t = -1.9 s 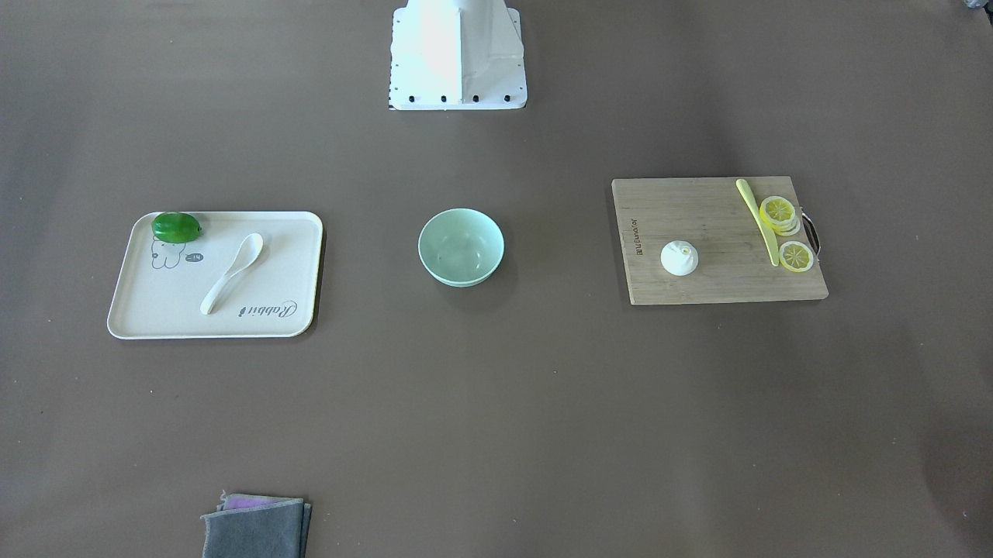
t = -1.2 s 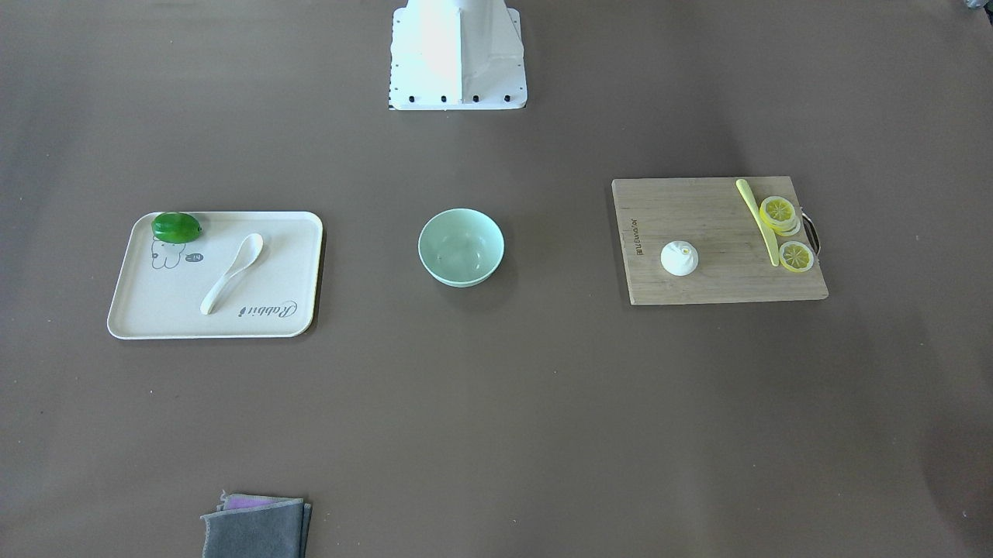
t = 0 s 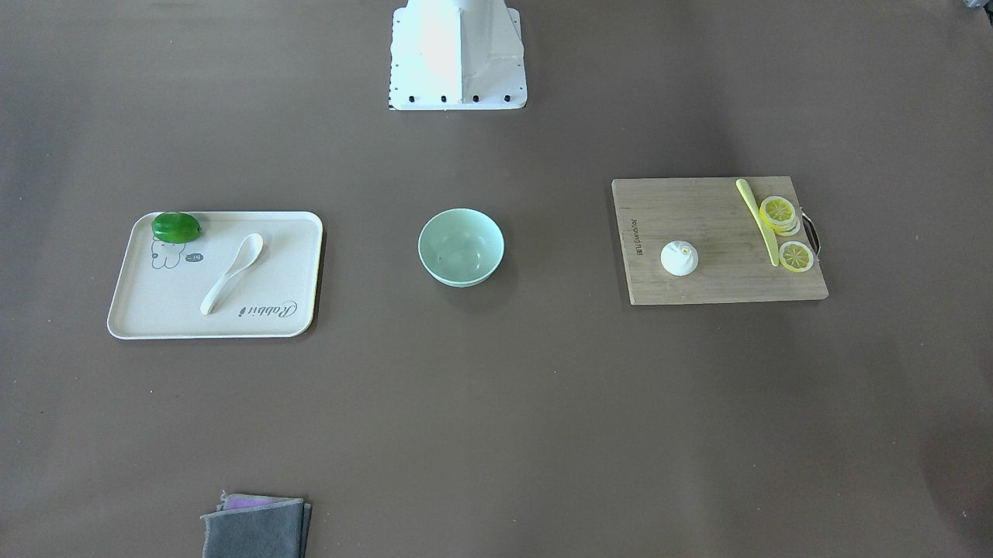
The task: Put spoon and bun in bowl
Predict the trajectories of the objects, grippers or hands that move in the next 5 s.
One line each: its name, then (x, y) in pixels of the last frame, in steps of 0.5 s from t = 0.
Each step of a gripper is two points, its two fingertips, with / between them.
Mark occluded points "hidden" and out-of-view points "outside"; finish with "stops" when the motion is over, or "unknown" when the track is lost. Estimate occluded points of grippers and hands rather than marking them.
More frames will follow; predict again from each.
white ceramic spoon: (233, 271) (233, 271) (233, 271) (233, 271) (233, 271) (233, 271) (237, 271) (303, 260) (370, 249) (435, 239) (443, 254)
robot's left gripper: outside outside (971, 201)/(925, 184) (923, 213)/(878, 194) (922, 214)/(877, 195) (923, 212)/(878, 194) (923, 213)/(878, 195) (924, 213)/(879, 196) (923, 215)/(879, 199) (923, 216)/(878, 199) (909, 225)/(864, 211)
robot's right gripper: outside outside (83, 253)/(27, 261) (209, 268)/(160, 266) (244, 268)/(204, 264) (251, 281)/(219, 275) (239, 280)/(234, 278) (260, 278)/(257, 278) (365, 269)/(362, 268) (437, 246)/(432, 244) (441, 253)/(412, 244)

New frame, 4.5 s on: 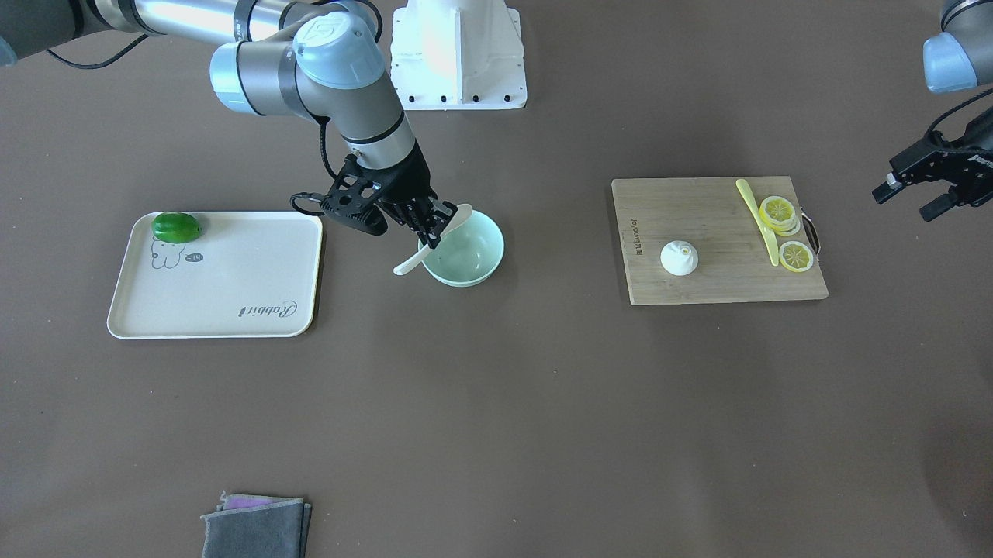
white ceramic spoon: (434, 239) (442, 254) stops
white steamed bun: (680, 257) (680, 257) (680, 257) (680, 257) (657, 256) (627, 255) (596, 254) (492, 238) (483, 242) (482, 248) (481, 254)
robot's left gripper: (923, 216)/(878, 199) (909, 225)/(865, 211) (828, 235)/(780, 227) (751, 243)/(702, 238) (704, 245)/(657, 240) (678, 245)/(665, 244) (604, 241)/(598, 239) (499, 224)/(495, 223) (494, 226)/(464, 216) (626, 252)/(574, 234) (820, 267)/(765, 246)
robot's right gripper: (437, 246)/(432, 245) (442, 253)/(413, 243) (368, 252)/(318, 239) (283, 258)/(229, 249) (234, 265)/(180, 256) (217, 267)/(162, 258) (186, 270)/(130, 260) (124, 270)/(65, 262) (106, 270)/(46, 262) (64, 264)/(2, 260) outside

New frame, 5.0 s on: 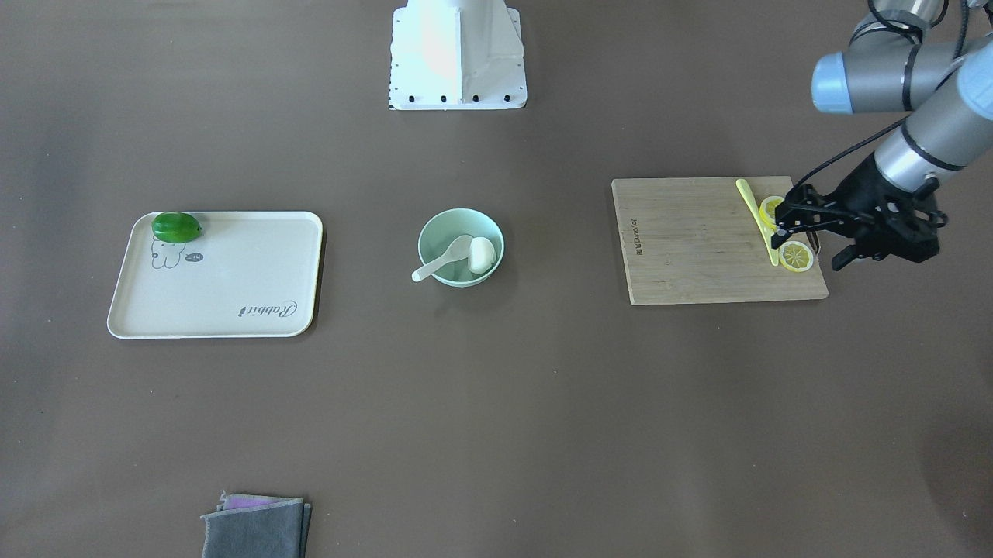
robot's left gripper: (831, 265)/(775, 245) (981, 237)/(924, 217) outside/(956, 206) outside/(956, 201) outside/(953, 192) outside/(952, 193) outside/(953, 197) outside/(952, 198) outside/(952, 188) outside/(954, 187) outside/(954, 195)

